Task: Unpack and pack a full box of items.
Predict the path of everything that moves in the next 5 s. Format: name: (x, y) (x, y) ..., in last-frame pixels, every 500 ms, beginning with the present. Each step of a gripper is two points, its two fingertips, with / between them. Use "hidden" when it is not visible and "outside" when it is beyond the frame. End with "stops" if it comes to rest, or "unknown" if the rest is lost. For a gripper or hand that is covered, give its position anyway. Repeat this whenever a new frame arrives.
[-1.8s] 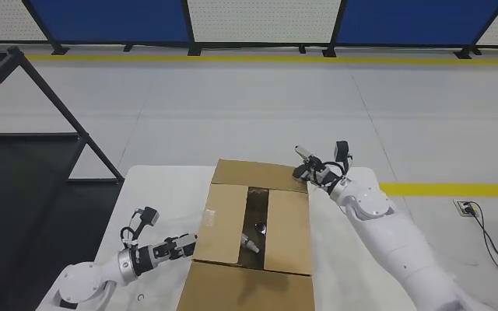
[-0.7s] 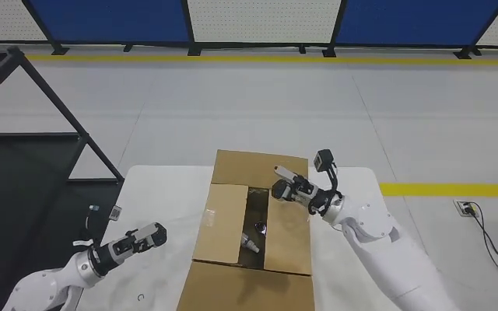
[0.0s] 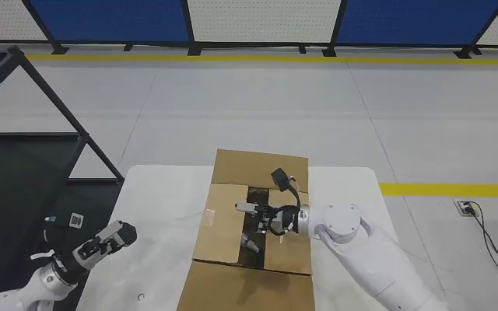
robot's left gripper: (133, 229)/(118, 223) (131, 229)/(116, 221) (126, 229)/(109, 221) (115, 231)/(90, 224) (112, 232)/(84, 225) (112, 226)/(76, 218) (139, 239)/(109, 227) (150, 242)/(135, 228) (153, 243)/(143, 227) (149, 229)/(129, 220) (157, 221)/(132, 218)
robot's right gripper: (237, 204)/(251, 222) (222, 204)/(236, 219) (200, 196)/(210, 210) (166, 200)/(178, 213) (158, 208)/(175, 218) (153, 215)/(177, 226) (156, 212)/(181, 225) (166, 197)/(184, 208) (207, 190)/(221, 193) (212, 203)/(226, 207) (251, 204)/(259, 199)

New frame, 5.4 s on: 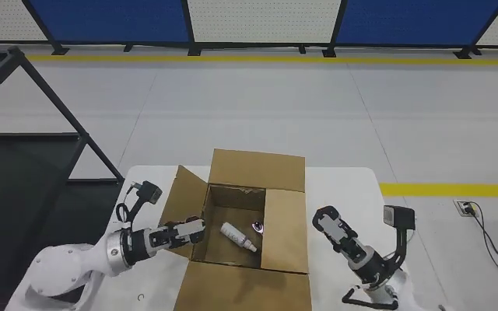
robot's left gripper: (202, 227)/(202, 224) (241, 235)/(258, 232) (241, 233)/(264, 229) (248, 234)/(274, 230) (269, 226)/(294, 222) (280, 209)/(310, 212) (312, 200)/(347, 205) (328, 206)/(363, 213) (312, 191)/(343, 203) (206, 189)/(215, 207) (119, 213)/(103, 231)
robot's right gripper: (321, 219)/(319, 211) (344, 241)/(340, 231) (340, 239)/(336, 230) (340, 239)/(336, 231) (337, 254)/(333, 242) (333, 277)/(325, 255) (351, 292)/(339, 263) (324, 283)/(325, 258) (330, 268)/(338, 260) (331, 252)/(340, 256) (329, 244)/(340, 256)

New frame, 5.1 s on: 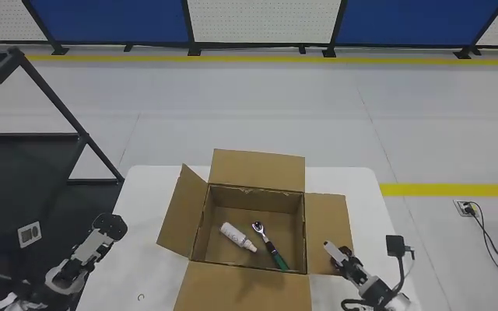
small white bottle: (238, 236) (238, 236) (238, 236) (238, 236) (238, 236) (238, 236) (238, 236) (237, 236) (239, 234) (244, 231) (249, 228)
robot's left gripper: (118, 217)/(98, 235) (111, 216)/(89, 229) (70, 221)/(30, 225) (78, 225)/(36, 228) (68, 232)/(18, 234) (75, 231)/(27, 233) (75, 231)/(24, 233) (73, 231)/(21, 233) (82, 230)/(32, 231) (91, 227)/(44, 228) (91, 227)/(48, 227)
robot's right gripper: (325, 243)/(337, 253) (243, 250)/(274, 236) (233, 243)/(267, 231) (209, 245)/(248, 211) (212, 236)/(247, 205) (218, 246)/(248, 213) (222, 247)/(248, 215) (228, 243)/(238, 230) (228, 229)/(234, 222) (235, 225)/(243, 219) (242, 230)/(250, 223)

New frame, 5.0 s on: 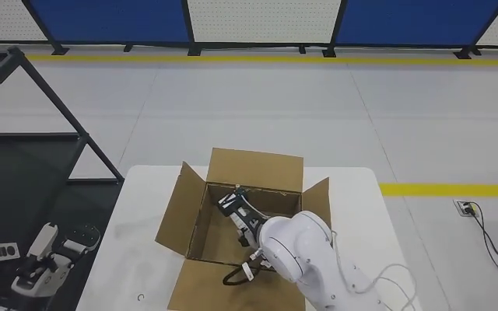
small white bottle: (249, 228) (288, 201) (350, 215) (371, 238) (374, 243) (374, 244) (374, 245) (373, 245) (373, 245) hidden (373, 245)
robot's left gripper: (91, 227)/(48, 227) (91, 227)/(48, 227) (91, 227)/(48, 227) (91, 227)/(48, 227) (91, 227)/(48, 227) (91, 227)/(48, 227) (91, 227)/(48, 227) (91, 227)/(48, 227) (89, 226)/(44, 225) (55, 228)/(1, 227) (55, 228)/(1, 226)
robot's right gripper: (242, 230)/(250, 223) (271, 193)/(282, 189) (354, 203)/(366, 204) (366, 240)/(376, 242) (370, 242)/(379, 244) (365, 242)/(385, 247) (365, 234)/(399, 243) (362, 214)/(405, 223) (317, 204)/(373, 196) (240, 221)/(287, 195) (247, 242)/(289, 225)

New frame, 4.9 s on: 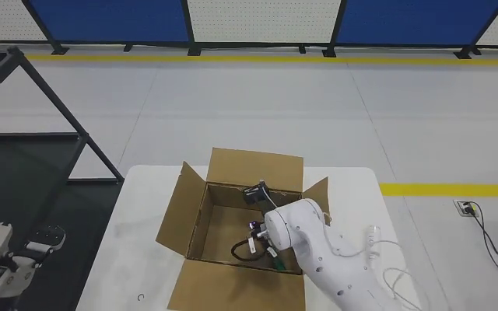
green-handled ratchet wrench: (268, 246) (268, 246) (267, 245) (267, 245) (266, 238) (267, 219) (321, 201) (350, 233) (350, 253) (343, 267) (341, 267)
robot's right gripper: (246, 237)/(288, 220) (251, 248)/(284, 233) (258, 246)/(278, 238) (261, 242)/(270, 239) (261, 227)/(262, 227) (255, 208)/(256, 208) (314, 185)/(316, 185) (355, 221)/(357, 221) (341, 255)/(342, 255) (341, 258)/(342, 258) (337, 258)/(348, 261)

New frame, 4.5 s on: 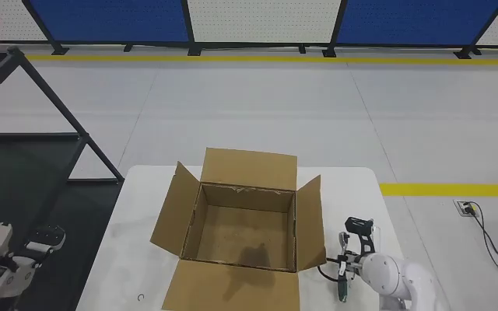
cardboard box: (241, 228) (241, 228) (241, 228) (241, 228) (241, 228) (239, 231) (232, 240) (235, 233) stops
robot's left gripper: (55, 228)/(1, 226) (55, 228)/(1, 226) (56, 227)/(2, 226) (57, 229)/(2, 228) (52, 231)/outside (47, 232)/outside (42, 234)/outside (43, 234)/outside (44, 233)/outside (66, 227)/(15, 225) (80, 222)/(37, 219)
robot's right gripper: (341, 258)/(342, 258) (337, 258)/(348, 261) (345, 241)/(363, 246) (306, 228)/(342, 223) (291, 232)/(333, 227) (305, 227)/(306, 227) (304, 219)/(304, 219) (310, 219)/(311, 219) (306, 215)/(329, 220) (352, 223)/(401, 243) (345, 272)/(396, 282)

